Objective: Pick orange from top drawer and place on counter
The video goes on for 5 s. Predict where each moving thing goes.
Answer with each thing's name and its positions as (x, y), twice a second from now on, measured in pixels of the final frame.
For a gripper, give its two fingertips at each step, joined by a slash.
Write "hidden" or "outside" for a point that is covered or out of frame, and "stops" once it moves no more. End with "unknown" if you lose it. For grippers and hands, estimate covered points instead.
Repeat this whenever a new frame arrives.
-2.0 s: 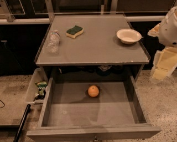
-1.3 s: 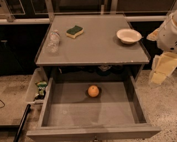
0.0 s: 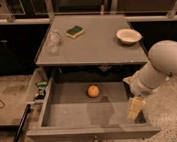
robot gripper: (123, 80)/(130, 120) (121, 81)/(127, 119) (119, 81)/(123, 117) (115, 80)/(117, 113) (111, 78)/(112, 110) (106, 77)/(107, 108) (99, 76)/(101, 106) (96, 77)/(98, 106) (93, 78)/(96, 106) (92, 84)/(93, 101) (91, 87)/(92, 98)

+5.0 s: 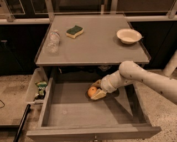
orange: (93, 92) (94, 92) (95, 92) (99, 87) (103, 76) (105, 66) (105, 62) (102, 53) (99, 44) (96, 38) (94, 39)
robot gripper: (91, 87)/(92, 98) (91, 87)/(92, 99) (93, 87)/(93, 99) (96, 81)/(97, 94) (101, 70)/(101, 84) (102, 59)/(103, 74) (103, 55)/(103, 70) (100, 46)/(100, 60) (97, 37)/(96, 51) (94, 31)/(93, 45) (93, 33)/(91, 45)

